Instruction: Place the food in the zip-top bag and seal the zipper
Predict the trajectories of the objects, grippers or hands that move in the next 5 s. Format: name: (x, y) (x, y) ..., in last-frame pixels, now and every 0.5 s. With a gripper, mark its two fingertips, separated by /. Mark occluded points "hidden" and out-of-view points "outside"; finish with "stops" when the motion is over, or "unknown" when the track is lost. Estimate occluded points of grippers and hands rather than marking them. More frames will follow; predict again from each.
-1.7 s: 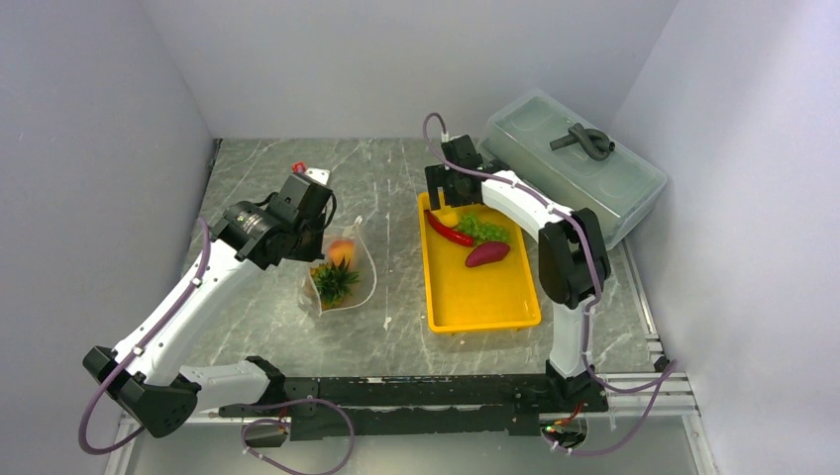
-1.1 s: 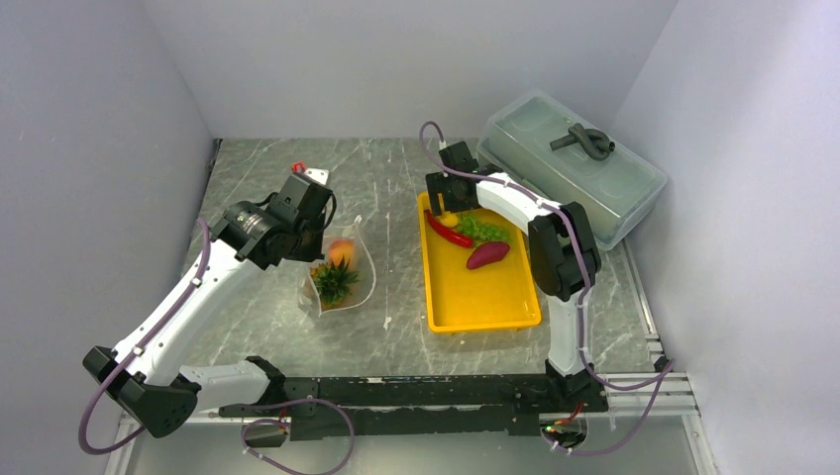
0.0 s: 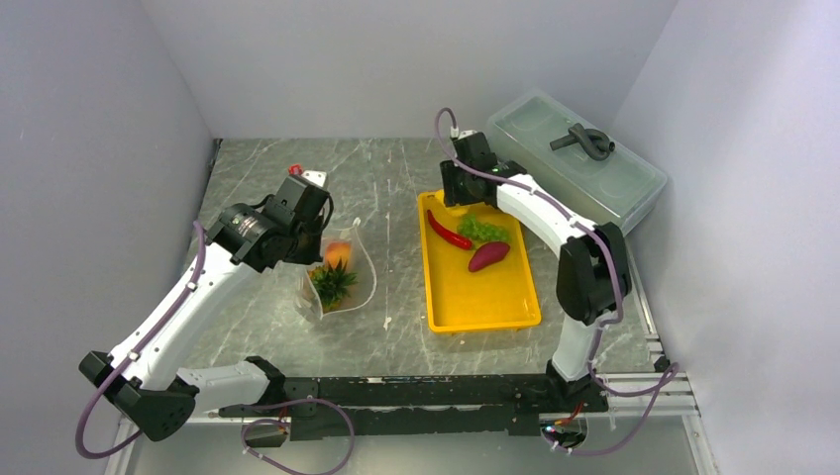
yellow pear: (451, 199) (445, 194) (417, 220) (390, 239) (371, 242) (353, 245) (343, 242) (345, 243) (341, 250) (344, 256) (348, 260)
robot's right gripper: (449, 200)/(468, 197) (451, 199)/(471, 194) (415, 224)/(433, 214) (386, 255)/(402, 240) (360, 257)/(377, 243) (350, 254)/(368, 242) (349, 242)/(369, 231) (342, 236)/(367, 225) (344, 239)/(378, 224) (374, 221)/(411, 209) (429, 227)/(467, 221)

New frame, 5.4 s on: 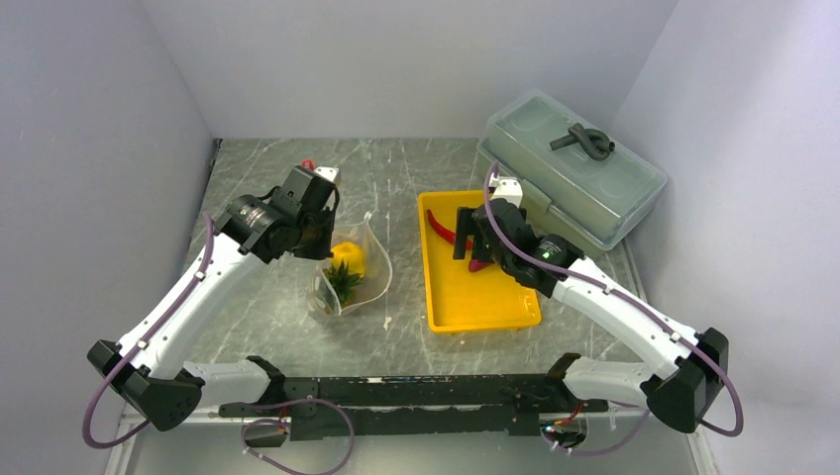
purple sweet potato: (488, 256) (488, 256) (488, 256) (488, 256) (489, 256) (490, 254) (488, 249) (465, 242) (421, 241) (384, 245) (366, 255)
robot's right gripper: (457, 241)/(494, 241) (466, 252)/(504, 257) (470, 247)/(503, 259) (476, 245)/(500, 259) (479, 249)/(501, 263) (484, 251)/(499, 261) (482, 245)/(499, 254) (455, 236)/(471, 237) (414, 248)/(429, 240) (377, 257)/(390, 243) (357, 269)/(370, 254)

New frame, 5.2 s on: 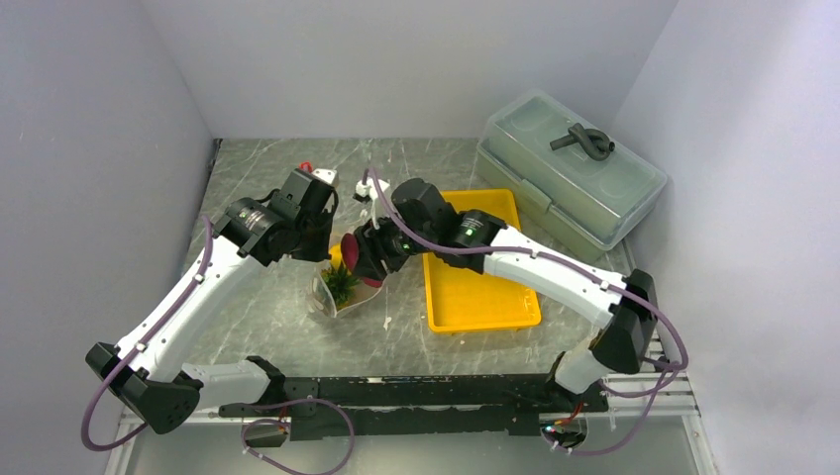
clear zip-top bag: (348, 270) (347, 273) (346, 274) (346, 273) (348, 273) (348, 273) (348, 268) (348, 253) (348, 261) (349, 273) (350, 271)
robot's right gripper: (354, 272)/(367, 258) (350, 265)/(365, 253) (351, 263)/(373, 250) (351, 261)/(377, 246) (371, 245)/(397, 232) (377, 260)/(395, 253) (383, 263)/(383, 263) (371, 238)/(371, 238) (392, 252)/(393, 252) (391, 253)/(391, 253) (385, 251)/(399, 246)

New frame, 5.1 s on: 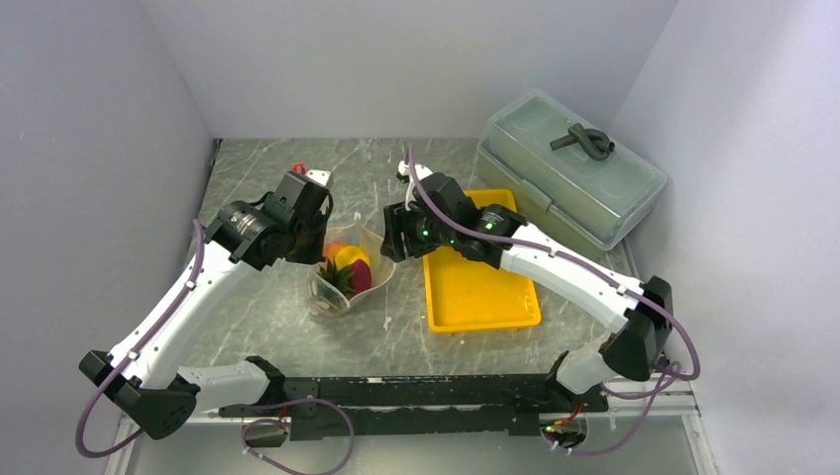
robot's right gripper: (383, 250)/(404, 242) (418, 224)/(443, 216) (449, 225)/(474, 219) (444, 239)/(466, 234) (440, 234)/(456, 230) (445, 229)/(461, 224) (466, 221)/(490, 217) (467, 231)/(492, 228) (468, 224)/(493, 221) (476, 221)/(484, 220) (479, 227)/(483, 227)

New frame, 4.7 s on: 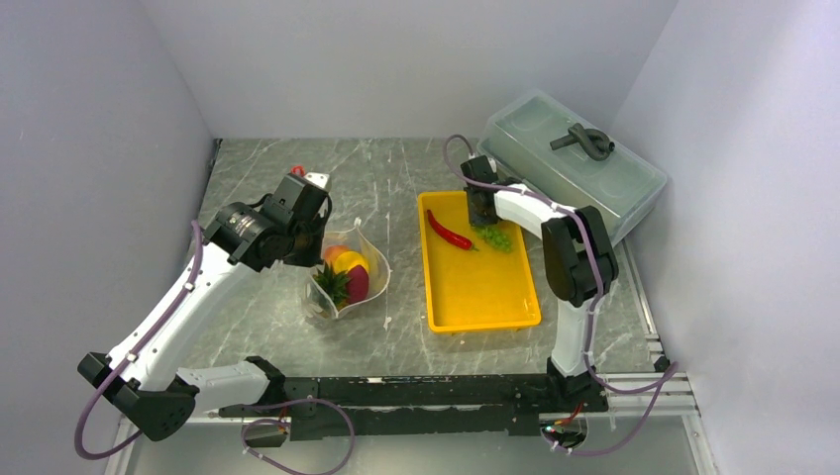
yellow pear: (350, 266) (350, 266) (350, 266) (350, 266) (350, 266) (350, 268) (345, 269) (340, 270) (337, 271) stops
green grapes: (491, 234) (479, 225) (456, 214) (415, 210) (377, 223) (350, 244) (350, 253) (350, 263) (352, 265) (355, 267) (357, 271)
toy pineapple: (329, 287) (329, 287) (329, 287) (329, 287) (329, 287) (329, 289) (326, 292) (324, 295) (322, 298) stops
orange peach: (337, 258) (337, 258) (337, 258) (337, 258) (337, 258) (337, 260) (333, 262) (329, 263) (327, 267) stops
robot's right gripper: (479, 224)/(483, 223) (476, 215)/(481, 215) (451, 202)/(456, 201) (408, 203)/(412, 201) (370, 220)/(373, 216) (343, 245)/(345, 241) (340, 269)/(344, 265) (351, 269)/(352, 267) (344, 252)/(345, 250) (336, 262)/(346, 242) (339, 252)/(353, 232)

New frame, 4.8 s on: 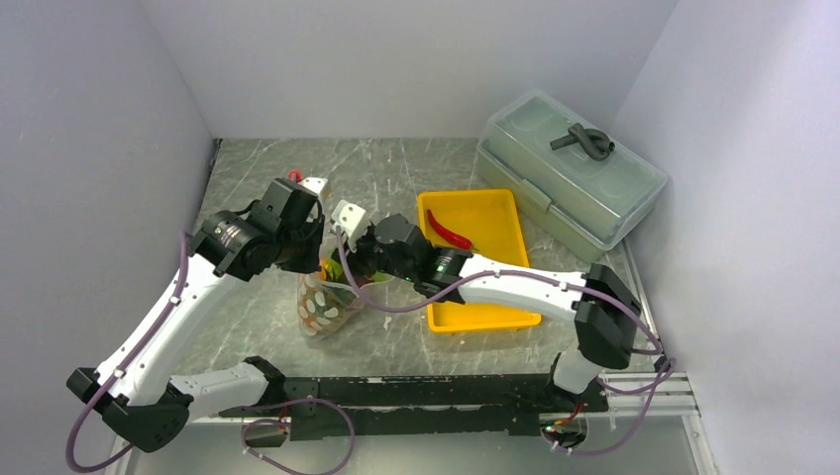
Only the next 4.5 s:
clear zip-top bag: (336, 287) (335, 288) (335, 288) (335, 289) (335, 289) (337, 285) (353, 270) (360, 258) (349, 264) (343, 275)
yellow pear: (336, 276) (337, 277) (338, 279) (339, 279) (339, 279) (341, 277) (368, 271) (378, 258) (359, 253) (353, 260)
purple sweet potato: (350, 290) (351, 293) (351, 296) (352, 298) (352, 298) (354, 296) (370, 282) (372, 267) (362, 267) (364, 270)
green grapes: (357, 269) (356, 274) (356, 279) (356, 282) (356, 283) (356, 279) (356, 261) (345, 247) (335, 248) (333, 249)
toy pineapple: (323, 303) (319, 303) (315, 302) (312, 302) (312, 302) (317, 300) (340, 290) (352, 281) (339, 284) (331, 290)
orange peach: (327, 272) (327, 272) (327, 272) (327, 272) (327, 272) (328, 269) (361, 275) (383, 284) (360, 285) (347, 294)
robot's right gripper: (336, 258)/(347, 238) (356, 251)/(372, 231) (375, 271)/(393, 255) (377, 286)/(396, 277) (377, 294)/(392, 289) (388, 294)/(389, 294) (376, 258)/(376, 258) (378, 234)/(379, 234) (387, 247)/(387, 247) (394, 250)/(395, 250)

